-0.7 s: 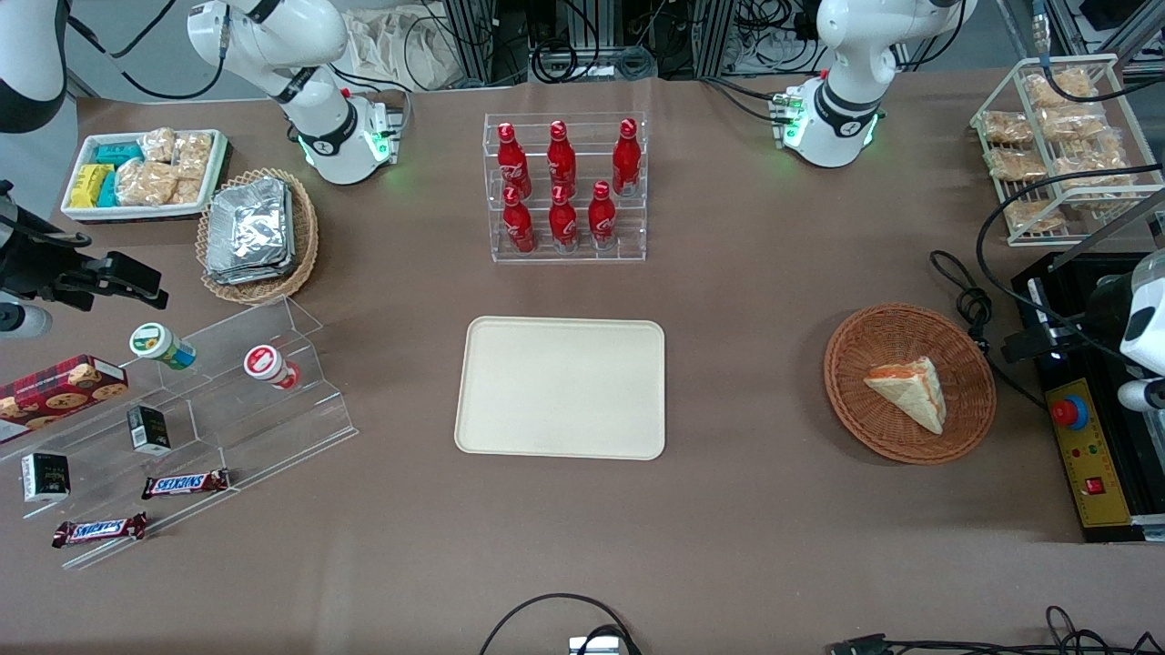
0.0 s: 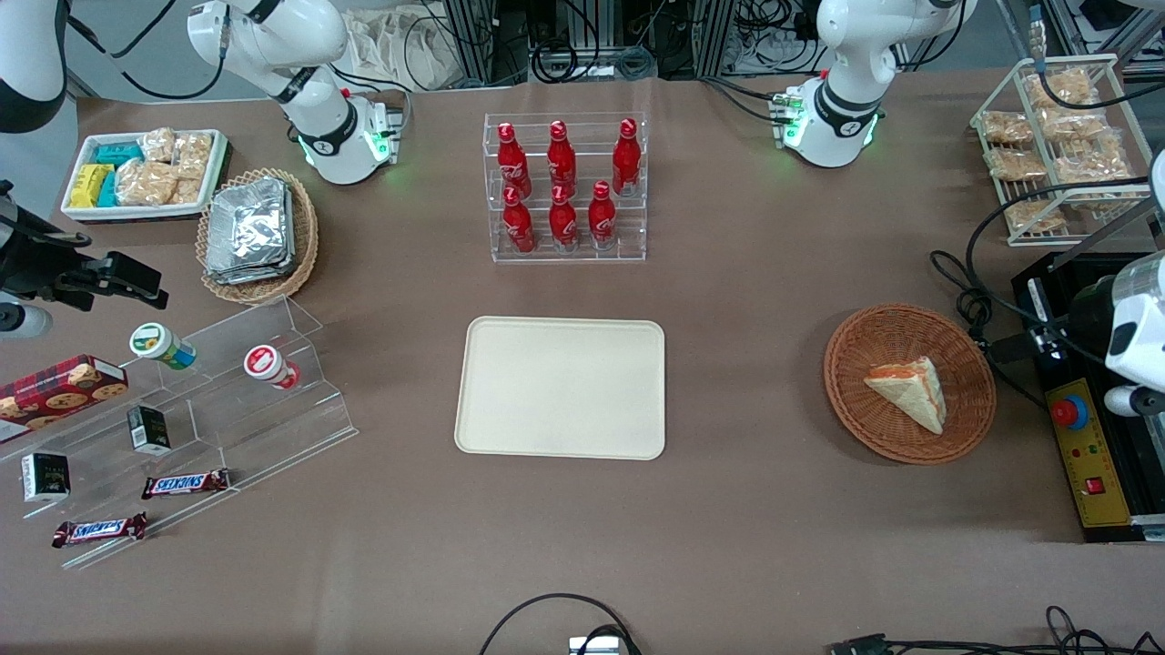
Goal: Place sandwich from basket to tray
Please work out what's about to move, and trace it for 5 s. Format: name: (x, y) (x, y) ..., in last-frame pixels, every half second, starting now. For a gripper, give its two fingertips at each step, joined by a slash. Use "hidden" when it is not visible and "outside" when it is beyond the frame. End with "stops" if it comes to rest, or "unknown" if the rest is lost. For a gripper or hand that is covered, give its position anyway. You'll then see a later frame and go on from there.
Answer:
triangular sandwich: (908, 391) (908, 391) (908, 391) (908, 391) (919, 392) hidden hidden hidden hidden hidden (644, 393)
gripper: (996, 354)/(1059, 332) (948, 404)/(988, 367) (918, 403)/(948, 365) (909, 394)/(937, 357) (915, 390)/(930, 370) (938, 388)/(946, 381) (794, 369)/(805, 367) (643, 377)/(654, 378) (638, 381)/(647, 382) (636, 375)/(670, 376) (704, 371)/(763, 364)

